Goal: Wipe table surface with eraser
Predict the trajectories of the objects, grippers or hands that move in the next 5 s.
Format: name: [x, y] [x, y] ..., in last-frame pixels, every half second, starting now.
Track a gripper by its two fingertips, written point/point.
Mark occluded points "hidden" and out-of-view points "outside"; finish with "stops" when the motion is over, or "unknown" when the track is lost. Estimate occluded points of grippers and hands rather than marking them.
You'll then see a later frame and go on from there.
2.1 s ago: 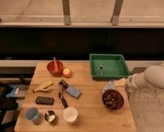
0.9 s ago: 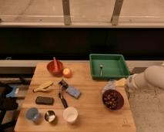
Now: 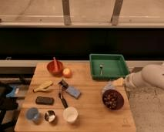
robot's right gripper: [114, 85]/[128, 89] [101, 84]/[115, 84] [83, 86]/[96, 81] [62, 94]/[74, 85] [60, 96]/[72, 85] [58, 96]/[70, 85] [50, 96]/[61, 86] [45, 99]/[55, 88] [44, 99]/[55, 88] [40, 102]/[50, 91] [41, 104]/[51, 93]

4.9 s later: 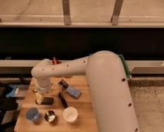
black eraser: [45, 101] [45, 101] [44, 101] [44, 101] [43, 101] [49, 101] [50, 97] [45, 98] [46, 101] [50, 98] [45, 96]
robot's right gripper: [40, 104]/[50, 92] [42, 104]/[52, 93] [41, 107]/[51, 95] [44, 107]/[51, 99] [47, 102]/[48, 101] [52, 102]/[53, 101] [55, 98]/[55, 97] [49, 98]/[50, 97] [51, 103]/[51, 102] [55, 99]/[56, 99] [49, 96]/[49, 96]

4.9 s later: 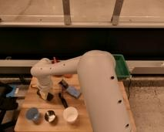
black eraser: [45, 95] [47, 98] [49, 102] [46, 98] [39, 101] [43, 103] [47, 97] [42, 97] [41, 100] [45, 97] [43, 96]
yellow banana: [42, 87] [41, 87] [41, 87] [41, 87] [41, 86] [41, 86] [41, 86] [40, 86] [40, 86] [40, 87] [38, 87]
robot's right gripper: [50, 96]/[50, 96] [46, 100]/[47, 99] [52, 104]/[53, 103] [51, 99]/[51, 98] [44, 101]/[45, 100] [47, 104]/[48, 104] [53, 97]/[53, 97] [47, 97]/[47, 96] [46, 102]/[47, 101] [53, 99]/[54, 98] [47, 96]/[47, 95]

